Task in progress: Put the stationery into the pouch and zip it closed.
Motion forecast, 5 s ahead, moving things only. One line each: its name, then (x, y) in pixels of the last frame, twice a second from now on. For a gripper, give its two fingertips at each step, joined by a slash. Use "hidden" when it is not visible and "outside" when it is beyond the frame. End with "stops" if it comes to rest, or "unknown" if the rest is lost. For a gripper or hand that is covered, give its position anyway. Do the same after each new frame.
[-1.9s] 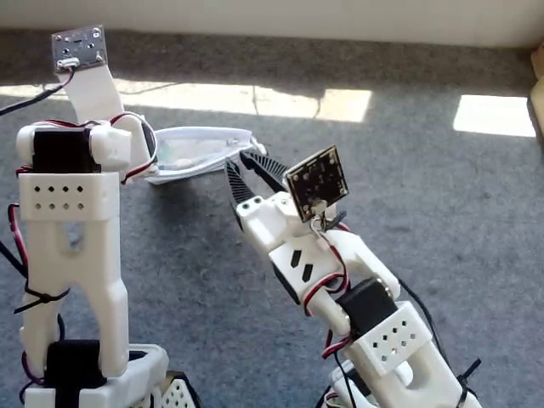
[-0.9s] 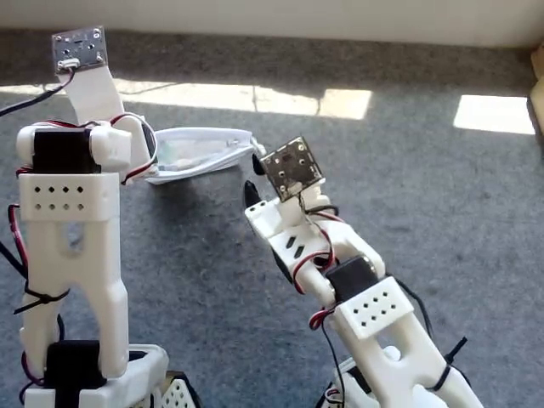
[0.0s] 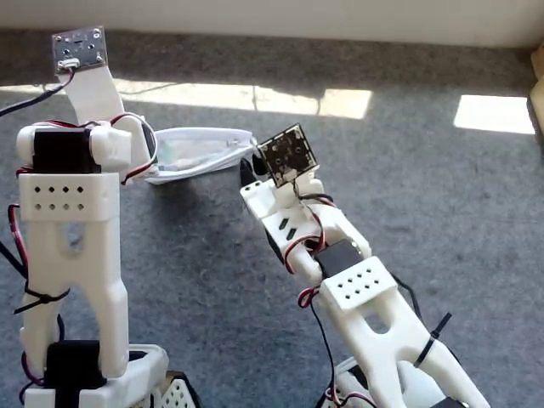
translucent white zipper pouch: (197, 156) (196, 156) (199, 160) (213, 165) (258, 176) (292, 176) (332, 192) stops
left gripper: (143, 161)/(151, 159) (141, 162)/(150, 160) (145, 159)/(155, 156) (158, 156)/(185, 154) (204, 158)/(259, 166) (262, 167)/(326, 178) (303, 178)/(371, 191) (263, 172)/(326, 184) (235, 172)/(291, 184) (253, 193)/(290, 213) (271, 213)/(289, 242)
right gripper: (243, 158)/(257, 151) (243, 161)/(251, 156) (255, 185)/(265, 178) (269, 215)/(280, 206) (286, 247)/(299, 235) (290, 253)/(306, 242) (291, 258)/(307, 247) (291, 258)/(307, 247) (292, 258)/(308, 246) (301, 253)/(315, 243) (309, 249)/(322, 240)

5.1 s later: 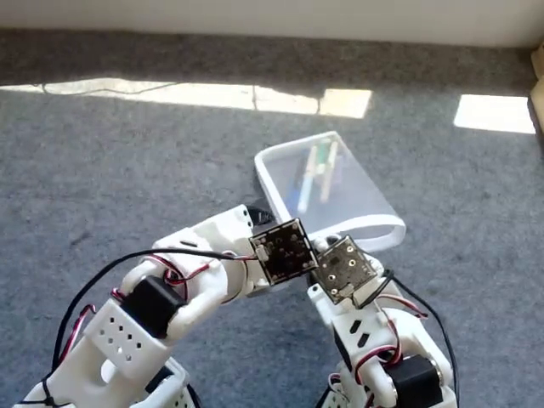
translucent white zipper pouch: (329, 192) (329, 192) (329, 192) (329, 192) (329, 192) (329, 192) (327, 188) (326, 184) (325, 184) (320, 183) (306, 190)
left gripper: (275, 218)/(289, 248) (292, 221)/(304, 254) (298, 223)/(311, 257) (291, 220)/(309, 252) (290, 217)/(309, 247) (294, 212)/(311, 251) (297, 217)/(307, 246) (301, 222)/(303, 241) (306, 218)/(306, 235) (299, 215)/(300, 234) (277, 214)/(280, 233)
right gripper: (311, 248)/(324, 240) (311, 248)/(324, 239) (312, 247)/(324, 239) (311, 247)/(324, 239) (311, 245)/(324, 238) (309, 249)/(323, 241) (314, 247)/(327, 240) (318, 245)/(331, 238) (341, 224)/(354, 218) (372, 204)/(385, 198) (392, 199)/(410, 191)

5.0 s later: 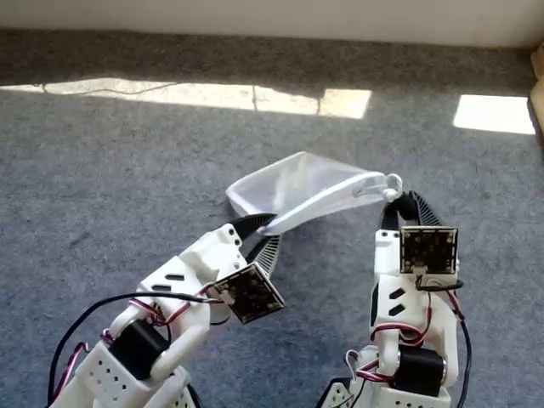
translucent white zipper pouch: (306, 190) (295, 190) (276, 179) (245, 167) (212, 156) (198, 188) (208, 207) (212, 220) (210, 233) (206, 244) (206, 252)
left gripper: (277, 214)/(280, 233) (262, 206)/(268, 223) (225, 188)/(234, 201) (204, 178)/(214, 190) (190, 171)/(200, 182) (214, 186)/(224, 201) (232, 202)/(256, 223) (242, 219)/(272, 243) (247, 252)/(272, 275) (245, 279)/(264, 297) (245, 288)/(267, 306)
right gripper: (392, 199)/(410, 191) (396, 197)/(415, 190) (404, 196)/(419, 189) (373, 207)/(399, 195) (333, 219)/(373, 202) (318, 225)/(363, 208) (334, 230)/(378, 229) (340, 247)/(377, 253) (337, 275)/(359, 278) (335, 285)/(351, 286) (335, 285)/(351, 286)

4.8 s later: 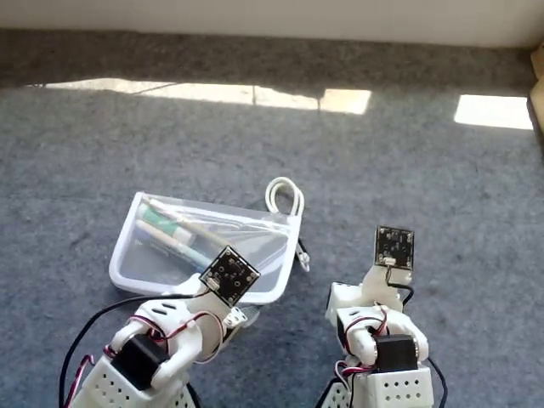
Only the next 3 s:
left gripper: (245, 290)/(261, 307) (246, 286)/(275, 303) (198, 260)/(228, 259) (170, 266)/(190, 264) (166, 269)/(183, 268) stops

